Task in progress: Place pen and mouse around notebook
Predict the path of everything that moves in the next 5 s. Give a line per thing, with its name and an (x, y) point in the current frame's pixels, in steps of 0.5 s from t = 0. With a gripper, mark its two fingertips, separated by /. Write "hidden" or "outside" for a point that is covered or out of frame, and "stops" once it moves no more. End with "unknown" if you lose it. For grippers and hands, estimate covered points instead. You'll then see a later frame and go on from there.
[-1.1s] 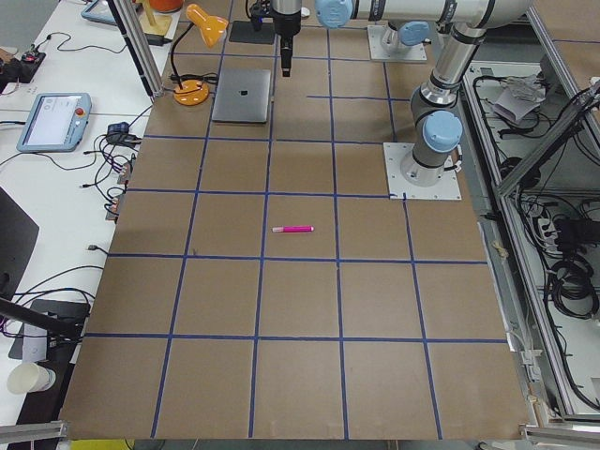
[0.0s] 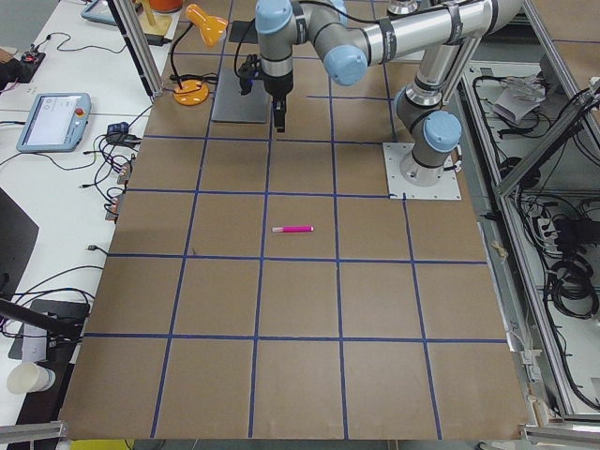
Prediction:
pink pen: (292, 229) (292, 229) (292, 229) (293, 228) (293, 227) (293, 223) (290, 203) (285, 162) (280, 120) (289, 103) (297, 93)
white computer mouse: hidden (297, 12) (297, 12) (297, 12) (297, 12) (295, 11) (283, 7) (266, 18) (249, 28) stops
right gripper: (280, 132)/(280, 126) (282, 201)/(282, 193) (285, 232)/(285, 223) (287, 236)/(287, 227) (288, 234)/(288, 226) (290, 229)/(289, 222) (289, 209)/(286, 203) (285, 166)/(281, 162) (282, 123)/(276, 121) (292, 105)/(286, 104) (300, 94)/(294, 93)
left gripper: outside (290, 13)/(290, 7) (292, 15)/(292, 8) (294, 17)/(294, 9) (295, 16)/(295, 9) (294, 15)/(294, 8) (281, 13)/(281, 5) (264, 23)/(264, 14) (247, 32)/(247, 24) (250, 22)/(250, 15) (253, 14)/(252, 8)

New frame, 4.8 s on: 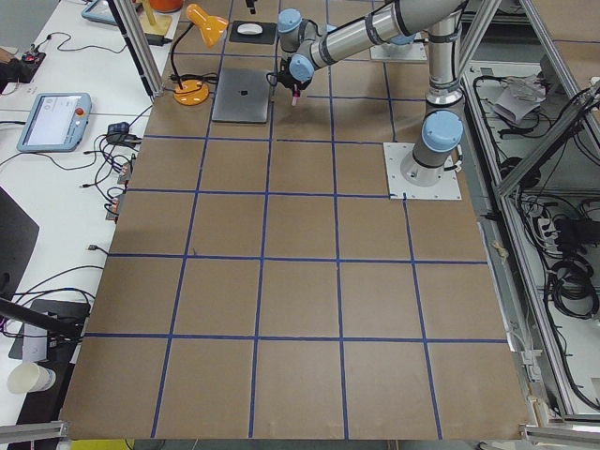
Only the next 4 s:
right gripper: (299, 95)/(293, 94) (303, 91)/(295, 90) (307, 88)/(297, 87) (303, 81)/(297, 78) (293, 71)/(294, 66) (287, 69)/(290, 63) (282, 70)/(284, 64) stops

